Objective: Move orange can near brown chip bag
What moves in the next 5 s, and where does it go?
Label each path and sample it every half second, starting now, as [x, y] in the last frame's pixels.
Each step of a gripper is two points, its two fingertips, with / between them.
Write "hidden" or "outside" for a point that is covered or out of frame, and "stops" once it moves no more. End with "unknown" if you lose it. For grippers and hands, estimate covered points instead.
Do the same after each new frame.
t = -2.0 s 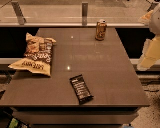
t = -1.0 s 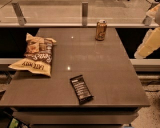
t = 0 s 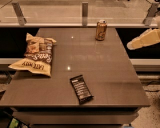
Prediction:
robot gripper: [128, 46]/[154, 19] [126, 43]/[153, 19] [123, 40]/[152, 20] [118, 38]/[146, 21] [114, 37]/[140, 22] [110, 36]/[135, 23] [105, 34]/[129, 22] [103, 33]/[125, 21] [101, 33]/[122, 21] [98, 33]/[119, 22] [97, 32]/[117, 21]

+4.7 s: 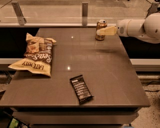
orange can: [101, 30] [101, 30] [101, 30] [101, 30] [101, 30] [101, 30] [100, 30] [99, 30] [96, 30] [94, 30] [89, 31]
robot gripper: [98, 32]/[118, 22] [96, 32]/[116, 21] [95, 31]/[114, 21] [93, 30]/[112, 20] [94, 28]/[107, 20] [95, 26]/[102, 21] [95, 26]/[100, 22] [93, 26]/[99, 21] [91, 26]/[96, 21] [88, 25]/[93, 20] [82, 27]/[88, 21]

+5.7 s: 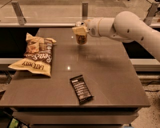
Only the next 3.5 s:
orange can: [81, 33] [76, 35] [71, 38] [69, 40] [68, 43] [68, 44] stops
robot gripper: [73, 30]/[80, 22] [68, 33]/[75, 25] [62, 36]/[70, 27] [60, 37]/[68, 29] [59, 39]/[66, 31] [59, 40]/[66, 33] [59, 41]/[67, 33] [59, 41]/[67, 33]

